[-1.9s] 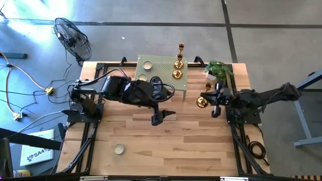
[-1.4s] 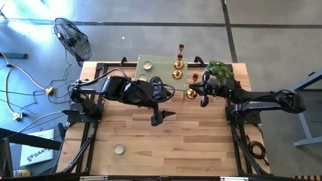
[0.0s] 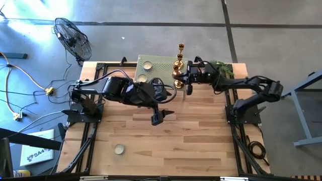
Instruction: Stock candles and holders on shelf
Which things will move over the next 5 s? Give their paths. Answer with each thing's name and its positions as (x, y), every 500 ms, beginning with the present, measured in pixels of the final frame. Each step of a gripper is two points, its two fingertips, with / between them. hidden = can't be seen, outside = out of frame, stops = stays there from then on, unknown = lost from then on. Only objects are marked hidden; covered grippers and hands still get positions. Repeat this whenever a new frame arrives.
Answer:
robot's left gripper: (171, 95)/(174, 112) (171, 95)/(174, 111) (171, 96)/(174, 112) (171, 96)/(174, 112) (169, 97)/(172, 113) (168, 97)/(171, 113) (167, 94)/(170, 110) (140, 94)/(142, 110) (137, 117)/(129, 132) (125, 122)/(120, 135) (126, 140)/(123, 155)
robot's right gripper: (173, 77)/(173, 77) (172, 76)/(172, 76) (172, 77)/(172, 75) (173, 77)/(173, 71) (173, 79)/(172, 72) (178, 77)/(178, 69) (191, 77)/(193, 69) (212, 84)/(213, 75) (216, 88)/(216, 79) stops

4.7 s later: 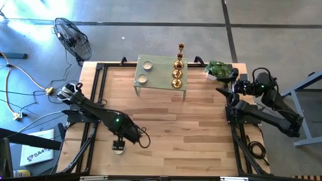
white tealight candle: (119, 149) hidden hidden hidden hidden hidden hidden hidden hidden (140, 89) (142, 75)
robot's left gripper: (123, 128)/(121, 142) (122, 144)/(118, 158) (120, 144)/(115, 158) (122, 144)/(118, 157) (122, 144)/(119, 157) (123, 141)/(122, 154) (126, 140)/(126, 150) (127, 138)/(130, 147) (144, 113)/(147, 122) (146, 75)/(152, 83) (149, 67)/(155, 73)

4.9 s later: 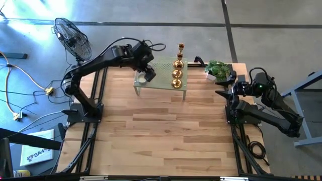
white tealight candle: (142, 75) hidden hidden hidden hidden (144, 70) stops
robot's left gripper: (148, 67)/(154, 73) (153, 70)/(158, 77) (152, 68)/(158, 74) (151, 71)/(156, 77) (150, 70)/(154, 76) (148, 67)/(153, 74) (146, 68)/(152, 74) (145, 67)/(150, 74) (142, 65)/(150, 74) (141, 63)/(149, 72) (136, 59)/(144, 69)

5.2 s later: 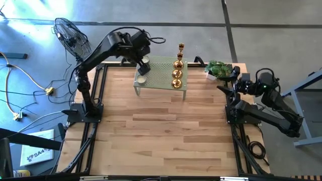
robot's left gripper: (139, 58)/(147, 69) (136, 56)/(145, 70) (106, 53)/(114, 67) (89, 48)/(96, 62) (92, 55)/(98, 69) (102, 75)/(103, 80) (107, 85)/(107, 85) (115, 93)/(115, 93) (122, 102)/(122, 102) (122, 105)/(122, 105) (124, 110)/(124, 110)
robot's right gripper: (216, 86)/(217, 78) (235, 81)/(236, 71) (259, 78)/(262, 68) (288, 77)/(293, 71) (297, 78)/(297, 78) (295, 80)/(295, 80) (284, 81)/(284, 81) (255, 84)/(255, 84) (241, 89)/(241, 89) stops

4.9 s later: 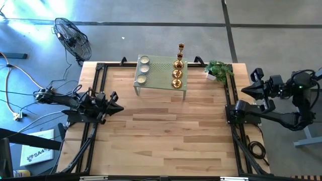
robot's left gripper: (123, 109)/(123, 109) (124, 111)/(124, 111) (122, 109)/(122, 109) (117, 105)/(117, 105) (115, 104)/(115, 104) (119, 104)/(119, 104) (121, 102)/(121, 102) (123, 103)/(123, 103) (126, 106)/(126, 106) stops
robot's right gripper: (241, 91)/(241, 91) (239, 90)/(239, 90) (238, 91)/(238, 91) (238, 92)/(238, 92) (245, 93)/(245, 93) (261, 96)/(261, 96) (251, 93)/(251, 93) (224, 85)/(224, 85) (209, 86)/(209, 86) (202, 97)/(202, 97) (199, 104)/(199, 104)

